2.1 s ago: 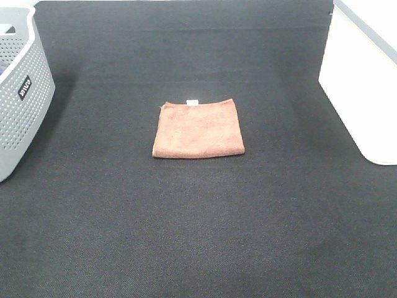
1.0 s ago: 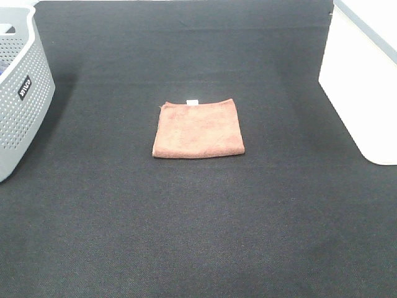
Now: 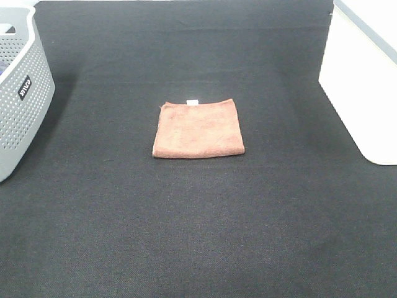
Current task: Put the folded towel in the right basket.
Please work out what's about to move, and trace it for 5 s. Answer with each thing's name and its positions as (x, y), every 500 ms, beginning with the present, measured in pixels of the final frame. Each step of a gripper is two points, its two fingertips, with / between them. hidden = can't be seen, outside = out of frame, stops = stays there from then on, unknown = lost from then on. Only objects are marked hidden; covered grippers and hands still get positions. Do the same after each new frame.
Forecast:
folded orange towel: (198, 130) (198, 130) (198, 130) (198, 130) (198, 130) (198, 130) (198, 130) (198, 130) (198, 130) (201, 124) (206, 112)
black robot gripper: outside outside outside outside outside outside outside (233, 91)/(270, 98) (222, 118)/(255, 126) (220, 113)/(246, 120) (218, 93)/(234, 96)

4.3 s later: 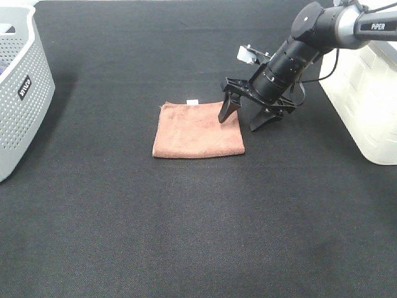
folded orange towel: (198, 130) (204, 118) (209, 106) (223, 84) (272, 9) (351, 4) hidden hidden hidden hidden hidden
black robot gripper: (221, 122)/(252, 130) (219, 103)/(240, 107) (218, 83)/(228, 84) (222, 57)/(225, 55) outside outside outside outside outside outside outside

